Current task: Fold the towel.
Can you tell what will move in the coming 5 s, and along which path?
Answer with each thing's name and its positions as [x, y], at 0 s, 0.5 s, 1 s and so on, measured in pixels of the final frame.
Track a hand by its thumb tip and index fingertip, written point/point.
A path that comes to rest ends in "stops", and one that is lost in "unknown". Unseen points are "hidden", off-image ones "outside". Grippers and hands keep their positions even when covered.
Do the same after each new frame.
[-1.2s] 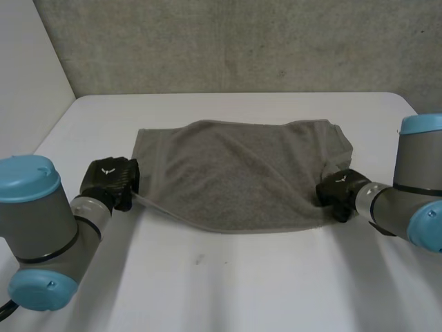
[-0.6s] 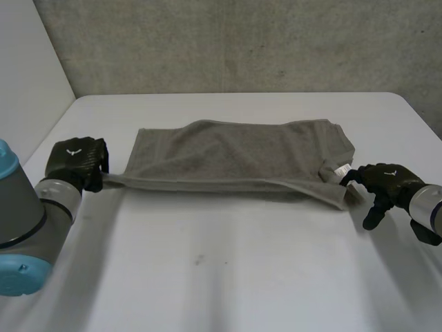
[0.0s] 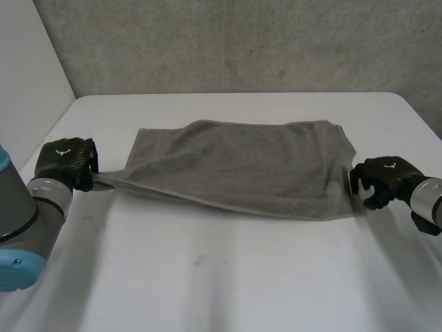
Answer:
grey towel: [241, 169] [240, 173] [239, 174] [237, 174] [238, 177] [245, 191] [253, 202] [258, 186] stops
left robot hand: [90, 183]/[95, 173] [88, 186]/[94, 177] [90, 188]/[97, 180] [92, 191]/[98, 182] [95, 204]/[102, 195] [103, 206]/[111, 196] [118, 189]/[126, 177] [146, 151]/[153, 135] [144, 154]/[157, 113] [128, 189]/[140, 131] [126, 207]/[137, 144]
right robot hand: [367, 204]/[354, 192] [360, 220]/[342, 193] [353, 221]/[337, 197] [343, 207]/[332, 192] [368, 194]/[358, 183] [394, 195]/[381, 183] [396, 189]/[382, 177] [372, 154]/[363, 134] [374, 147]/[363, 98] [387, 190]/[371, 149] [392, 204]/[379, 179]

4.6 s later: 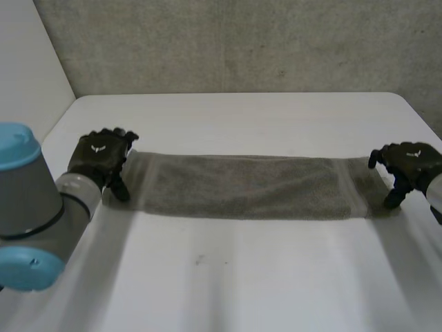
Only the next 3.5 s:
grey towel: [256, 187] [255, 186] [276, 191] [285, 197] [265, 198] [267, 197] [249, 201] [250, 202]
left robot hand: [125, 198]/[136, 137] [126, 209]/[137, 145] [125, 209]/[136, 144] [124, 206]/[134, 138] [126, 208]/[136, 140] [128, 210]/[137, 141] [133, 199]/[144, 129] [249, 182]/[260, 116]
right robot hand: [389, 204]/[372, 166] [392, 204]/[381, 183] [376, 171]/[365, 150] [309, 174]/[289, 136] [273, 223]/[252, 185] [331, 181]/[320, 159] [231, 232]/[195, 187] [324, 183]/[311, 120]

